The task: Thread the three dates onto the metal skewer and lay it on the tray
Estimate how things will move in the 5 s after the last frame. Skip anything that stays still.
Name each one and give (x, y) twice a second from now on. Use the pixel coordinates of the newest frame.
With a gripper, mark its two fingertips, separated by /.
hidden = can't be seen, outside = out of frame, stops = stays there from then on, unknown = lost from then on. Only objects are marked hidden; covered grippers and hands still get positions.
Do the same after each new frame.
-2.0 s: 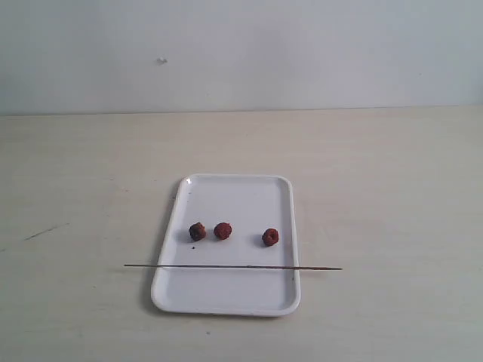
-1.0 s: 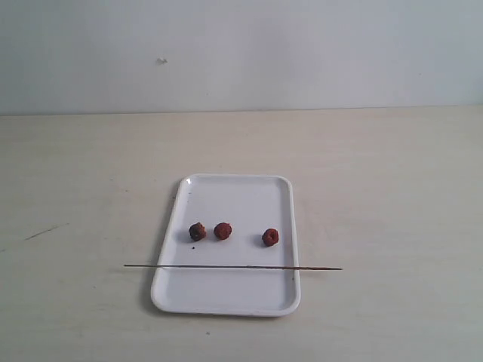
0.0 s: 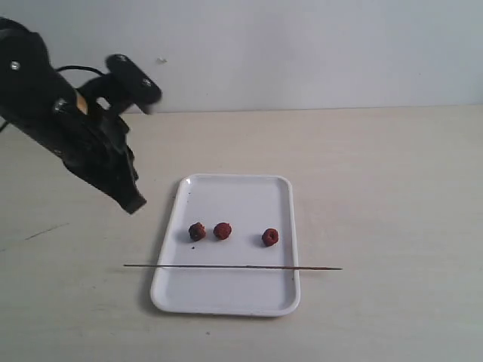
white rectangular tray: (229, 244) (229, 244) (229, 244) (229, 244) (230, 244) (231, 246) (223, 255) stops
thin metal skewer: (233, 267) (233, 267) (233, 267) (233, 267) (233, 265) (233, 257) (223, 263) (232, 187) (170, 193) (198, 176) (100, 129)
red date: (270, 237) (270, 237) (270, 237) (270, 237) (270, 237) (272, 238) (266, 246) stops
dark red-brown date: (197, 232) (197, 232) (197, 232) (197, 232) (197, 232) (199, 233) (191, 241) stops
red date: (223, 231) (223, 231) (223, 231) (223, 231) (223, 231) (224, 232) (217, 240) stops
robot's left gripper: (131, 182)/(131, 182) (168, 238)/(168, 239) (181, 254)/(179, 275) (188, 250)/(186, 277) (187, 261)/(184, 287) (188, 269)/(188, 271) (176, 271)/(175, 273) (180, 207)/(180, 209) (129, 216)/(129, 217) (156, 207)/(156, 209) (82, 167)/(84, 168)

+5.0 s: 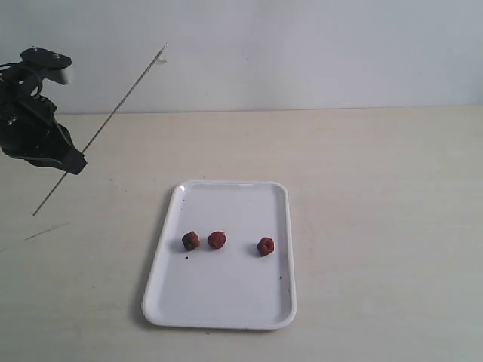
thin metal skewer: (100, 129) (101, 129) (102, 129) (102, 130) (102, 130) (102, 130) (102, 130) (103, 130) (106, 128) (108, 129) (139, 140)
robot's left gripper: (82, 167)/(84, 168) (83, 166)/(84, 167) (83, 167)/(84, 168) (83, 168)/(84, 169) (83, 169)/(84, 169) (83, 169)/(84, 169) (83, 169)/(84, 169) (84, 168)/(85, 169) (87, 167)/(88, 168) (90, 168)/(92, 169) (105, 178)/(106, 179)
robot's right gripper: outside (366, 101)/(367, 100) (255, 230)/(268, 215) (243, 240)/(259, 216) (250, 254)/(269, 226) (259, 253)/(278, 227) (257, 261)/(276, 236) (260, 257)/(273, 241) (261, 253)/(272, 241) (260, 202)/(274, 193) (301, 133)/(314, 130)

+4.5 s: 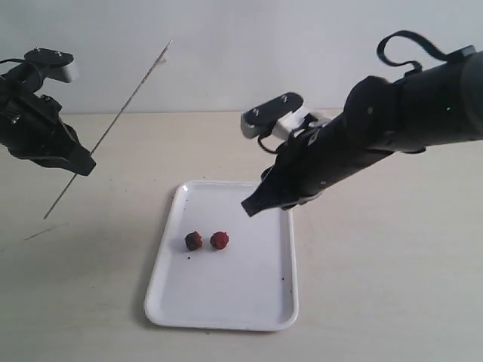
thin metal skewer: (108, 129) (139, 140) (170, 150) (187, 146) (198, 139) (214, 141) (216, 136) (232, 125) (232, 123) (230, 123) (226, 111)
red date: hidden hidden hidden hidden hidden hidden hidden hidden hidden (284, 85) (273, 70)
robot's left gripper: (90, 168)/(92, 169) (105, 178)/(106, 179) (123, 194)/(123, 196) (146, 194)/(147, 195) (160, 181)/(161, 183) (173, 183)/(173, 185) (171, 176)/(171, 178) (193, 162)/(193, 164) (201, 153)/(201, 155) (200, 153)/(201, 155) (197, 147)/(198, 148)
robot's right gripper: (260, 202)/(274, 193) (301, 133)/(314, 130) (309, 68)/(319, 71) (295, 64)/(305, 72) (292, 67)/(301, 75) (277, 79)/(287, 86) (277, 80)/(287, 87) (278, 82)/(288, 89) (272, 85)/(282, 92) (261, 80)/(288, 98) (272, 53)/(302, 72)

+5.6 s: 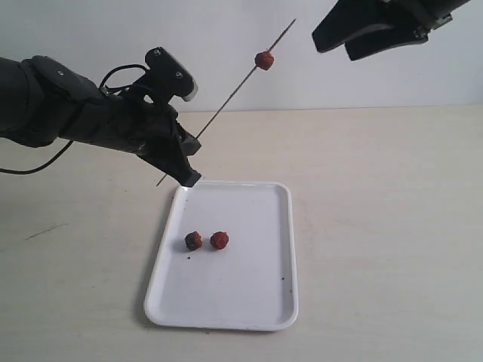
thin metal skewer: (226, 102) (231, 94) (238, 97) (245, 102) (247, 103) (247, 102) (247, 101) (240, 98) (204, 103) (148, 123) (107, 137)
red date: (264, 60) (268, 48) (275, 48) (280, 51) hidden hidden hidden hidden hidden (175, 85) (136, 97)
robot's left gripper: (197, 147)/(198, 148) (203, 142)/(204, 143) (213, 151)/(214, 152) (221, 159)/(222, 160) (221, 158)/(222, 160) (222, 158)/(223, 159) (222, 158)/(223, 159) (225, 151)/(226, 152) (184, 151)/(185, 152) (122, 171)/(124, 172) (102, 177)/(103, 178)
robot's right gripper: (313, 45)/(345, 54) (298, 69)/(327, 75) (295, 54)/(324, 54) (276, 53)/(300, 56) (271, 48)/(293, 52) (267, 48)/(286, 52) (250, 49)/(264, 52) (241, 60)/(259, 66) (257, 64)/(292, 64) (233, 157)/(262, 130) (235, 238)/(252, 203)

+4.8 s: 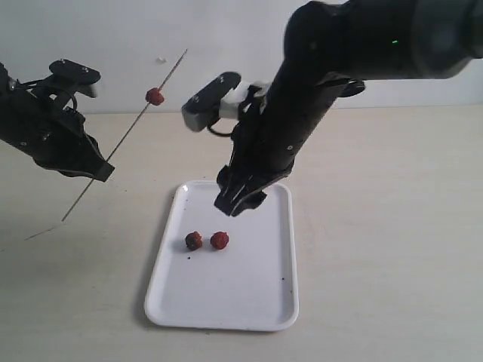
white rectangular tray: (225, 256) (225, 256) (225, 256) (228, 257) (230, 258) (232, 256) (234, 255) stops
thin metal skewer: (125, 135) (81, 140) (69, 139) (70, 138) (71, 138) (71, 138) (71, 138) (71, 138) (117, 143) (163, 148) (197, 149)
red date: (155, 97) (108, 99) (95, 98) (95, 97) (96, 97) (96, 97) (96, 97) (96, 97) (145, 102) (193, 107) (222, 106)
robot's left gripper: (106, 174)/(107, 175) (66, 176)/(67, 176) (56, 175)/(58, 175) (59, 174)/(60, 175) (59, 174)/(60, 175) (59, 174)/(60, 175) (59, 174)/(60, 175) (59, 174)/(61, 175) (89, 171)/(90, 171) (144, 187)/(146, 188) (175, 199)/(176, 200)
robot's right gripper: (228, 212)/(252, 183) (236, 245)/(233, 206) (199, 257)/(185, 221) (204, 266)/(190, 234) (206, 261)/(193, 233) (198, 251)/(190, 233) (195, 248)/(191, 230) (207, 229)/(206, 211) (214, 163)/(220, 153) (275, 105)/(285, 102) (286, 53)/(295, 56)

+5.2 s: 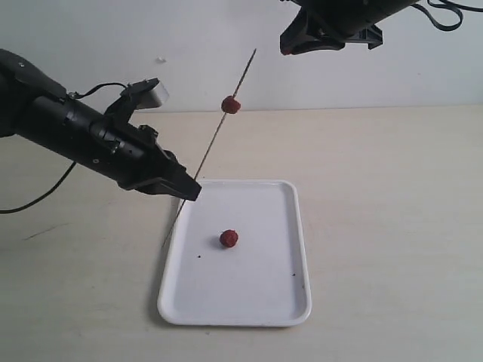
thin metal skewer: (209, 149) (224, 151) (239, 153) (240, 144) (245, 124) (252, 102) (253, 84) (205, 94) (133, 107) (133, 110) (133, 112)
red date: (231, 105) (246, 106) (260, 107) (259, 101) (260, 84) (267, 58) (263, 48) (218, 66) (146, 81) (147, 84) (147, 87)
dark red-brown date: hidden hidden (288, 35) (282, 37) (279, 35) hidden (274, 25) (229, 41) (155, 60) (157, 63) (158, 66)
robot's left gripper: (197, 196)/(198, 196) (214, 201)/(215, 201) (233, 211)/(234, 212) (231, 197)/(232, 197) (233, 185)/(234, 185) (248, 149)/(249, 149) (250, 127)/(252, 127) (197, 134)/(198, 134) (129, 144)/(129, 144) (127, 146)/(128, 146) (126, 149)/(127, 149)
robot's right gripper: (280, 45)/(289, 49) (274, 38)/(289, 46) (276, 31)/(291, 39) (269, 32)/(284, 40) (268, 32)/(283, 41) (267, 30)/(282, 38) (254, 31)/(285, 47) (284, 50)/(318, 48) (242, 196)/(257, 159) (244, 251)/(256, 218) (253, 228)/(221, 199)

